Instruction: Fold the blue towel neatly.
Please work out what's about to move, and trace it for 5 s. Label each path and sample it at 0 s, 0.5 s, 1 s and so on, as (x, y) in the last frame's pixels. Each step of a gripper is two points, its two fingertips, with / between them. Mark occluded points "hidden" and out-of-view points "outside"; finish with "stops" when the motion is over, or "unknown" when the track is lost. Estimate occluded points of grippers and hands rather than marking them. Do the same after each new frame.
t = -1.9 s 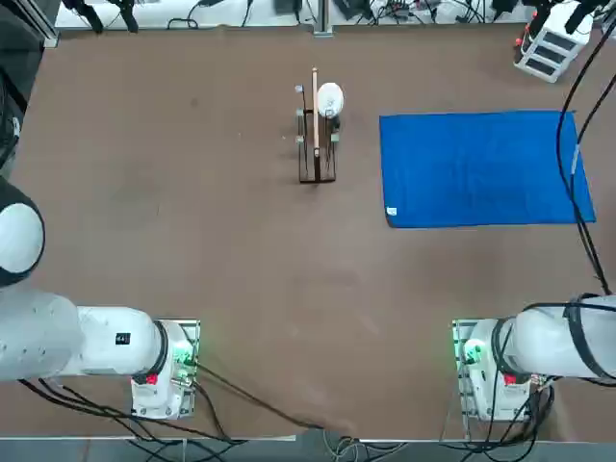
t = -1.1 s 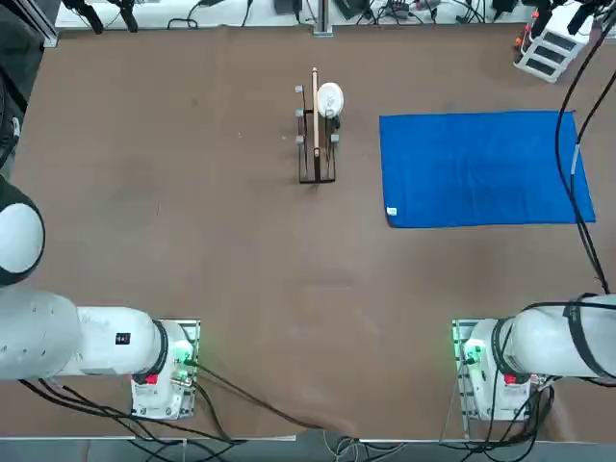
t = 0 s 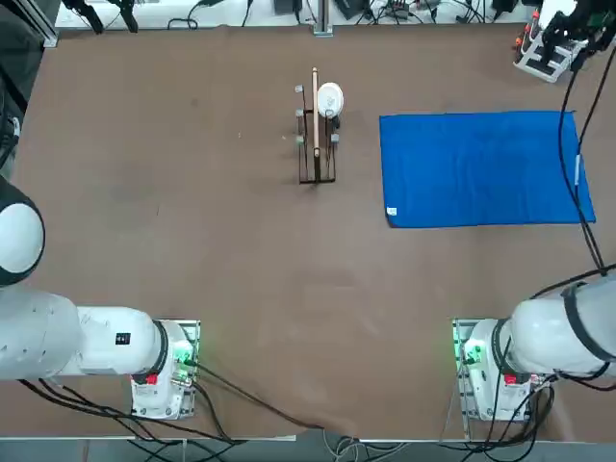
right gripper: (543, 65)/(575, 69) (548, 84)/(578, 90) (557, 105)/(586, 115) (565, 127)/(593, 140) (574, 150)/(599, 165) (582, 172)/(605, 190) (585, 192)/(606, 210) (584, 203)/(604, 220) (584, 211)/(603, 228) stops

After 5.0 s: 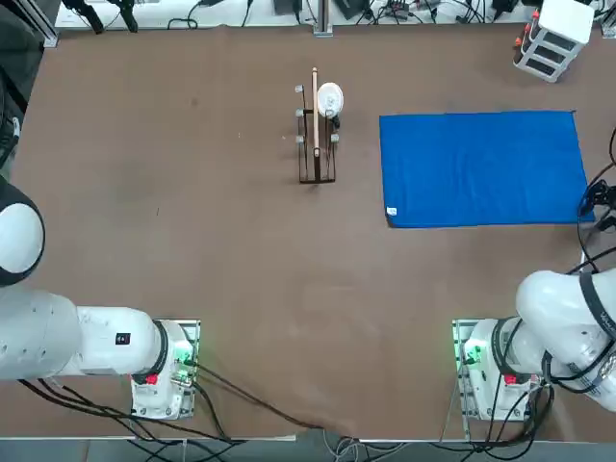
blue towel: (485, 169) (485, 169) (485, 169) (484, 169) (483, 168) (482, 168) (478, 168) (468, 168) (457, 169) (449, 170) (444, 170)
right gripper: (582, 214)/(601, 229) (575, 207)/(595, 222) (577, 204)/(592, 216) (580, 202)/(590, 210) (584, 200)/(588, 204) (576, 188)/(580, 192) (563, 173)/(567, 177) (541, 161)/(545, 164) (511, 158)/(515, 159) (476, 160)/(480, 161) (453, 161)/(456, 162)

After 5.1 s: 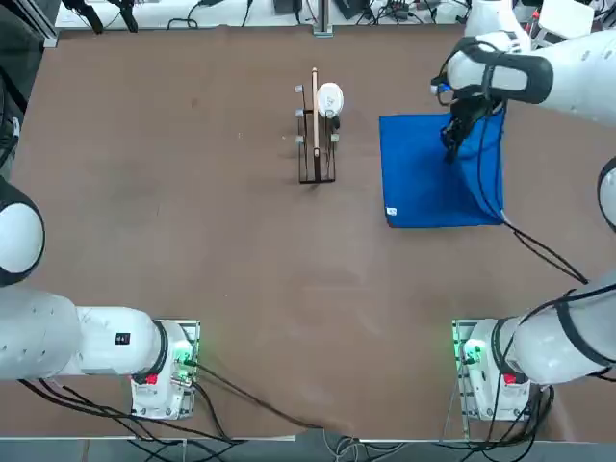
right gripper: (448, 161)/(451, 162) (424, 173)/(428, 174) (414, 182)/(418, 183) (403, 192)/(407, 193) (397, 199)/(401, 200) (392, 205)/(396, 206) (387, 211)/(394, 207) (382, 213)/(395, 202) (376, 215)/(397, 197) (393, 157)/(415, 142) (400, 131)/(425, 127)

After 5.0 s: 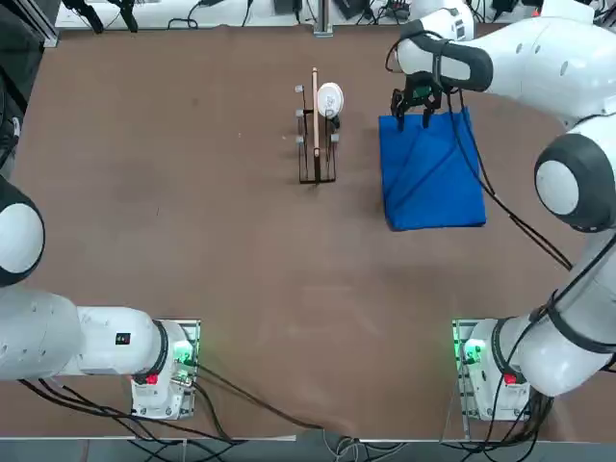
right gripper: (400, 131)/(425, 127) (409, 124)/(430, 130) (419, 116)/(434, 132) (418, 118)/(429, 135) (416, 122)/(426, 139) (415, 127)/(426, 142) (417, 132)/(423, 141) (419, 135)/(423, 140) (419, 135)/(421, 137) (414, 130)/(417, 133) (401, 125)/(404, 128)

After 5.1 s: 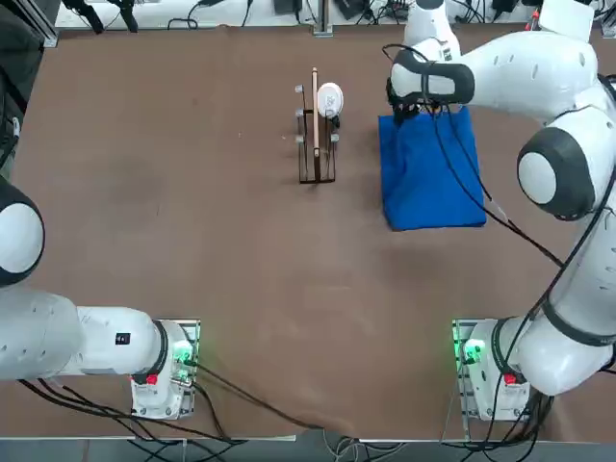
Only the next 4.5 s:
right gripper: (397, 124)/(399, 127) (382, 111)/(385, 114) (376, 112)/(380, 115) (376, 108)/(384, 114) (389, 82)/(406, 87) (402, 56)/(428, 60) (450, 33)/(479, 29) (502, 13)/(533, 9) (528, 15)/(562, 13) (532, 25)/(569, 22)

